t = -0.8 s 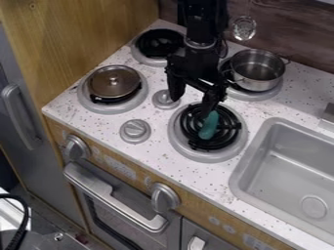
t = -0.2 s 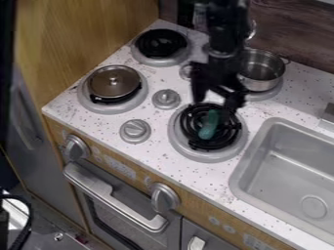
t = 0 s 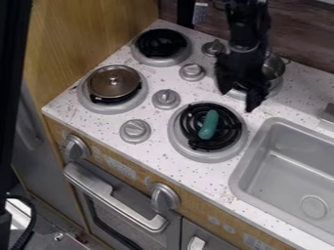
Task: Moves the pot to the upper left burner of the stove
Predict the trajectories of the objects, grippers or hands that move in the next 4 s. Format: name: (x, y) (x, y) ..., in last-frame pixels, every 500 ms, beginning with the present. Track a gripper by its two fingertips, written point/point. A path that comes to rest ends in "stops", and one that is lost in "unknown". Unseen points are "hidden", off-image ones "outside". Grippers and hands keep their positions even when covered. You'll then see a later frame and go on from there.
small steel pot: (257, 70) (257, 70) (257, 70) (255, 71) (244, 75) (204, 50) (172, 45) (167, 46) (163, 46)
black robot gripper: (224, 94)/(248, 112) (245, 84)/(265, 103) (258, 80)/(275, 99) (258, 83)/(272, 100) (256, 90)/(260, 95) (218, 64)/(221, 68) (187, 57)/(190, 62) (179, 57)/(184, 62) (175, 56)/(181, 62)

